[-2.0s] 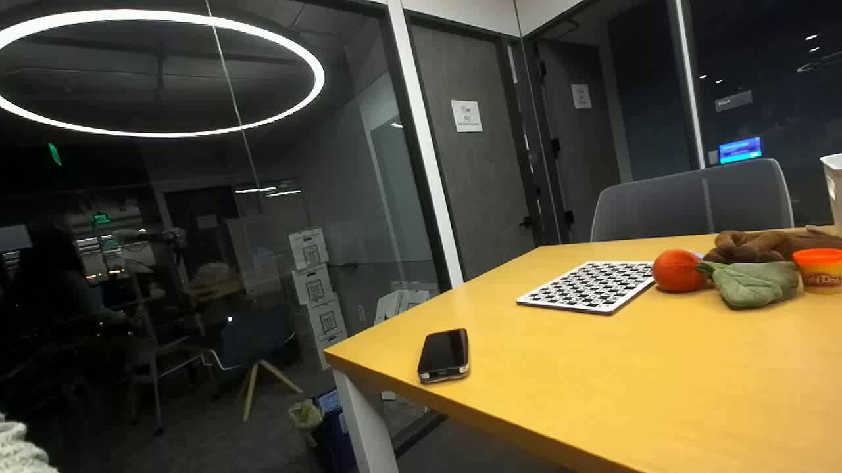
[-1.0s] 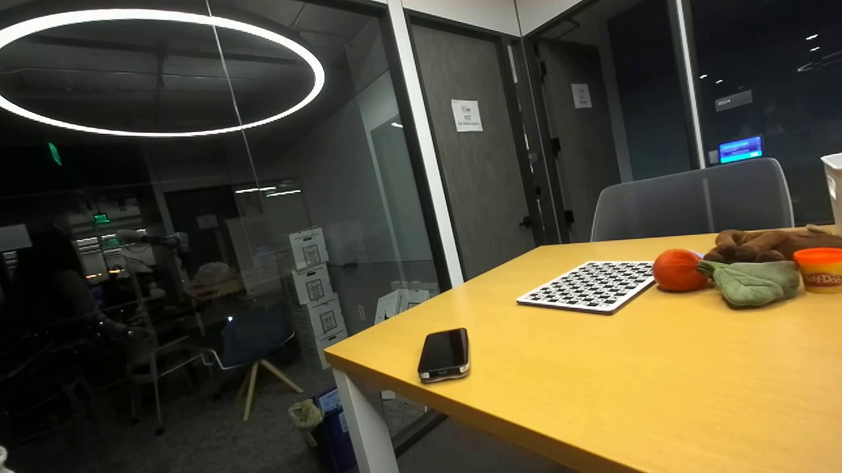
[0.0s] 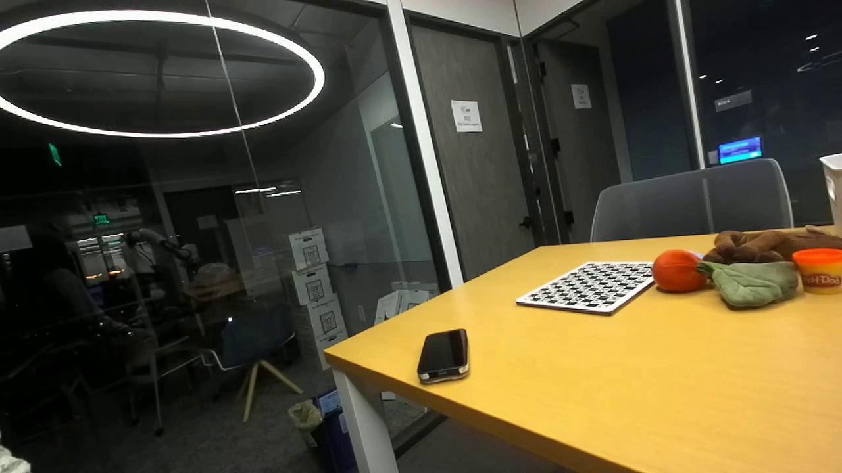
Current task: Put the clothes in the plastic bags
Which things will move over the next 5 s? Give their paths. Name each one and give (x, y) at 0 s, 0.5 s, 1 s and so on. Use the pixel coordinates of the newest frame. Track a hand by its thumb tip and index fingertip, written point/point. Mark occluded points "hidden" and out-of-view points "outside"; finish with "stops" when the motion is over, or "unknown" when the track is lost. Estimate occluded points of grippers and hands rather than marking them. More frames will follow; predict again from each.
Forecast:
white cord: hidden hidden hidden hidden hidden hidden (3, 219) hidden (45, 384) hidden hidden

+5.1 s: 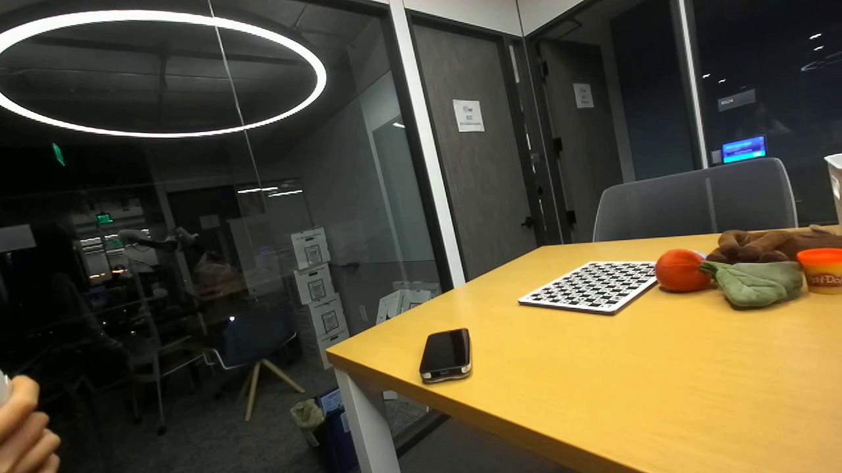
white VR controller: (3, 392) hidden (29, 449) (33, 446) (38, 442) (20, 396) hidden hidden hidden hidden hidden
human hand: (0, 392)/(18, 380) (0, 406)/(8, 393) (7, 472)/(82, 440) (14, 468)/(99, 437) (22, 464)/(116, 434) (6, 406)/(82, 390) outside outside outside outside outside

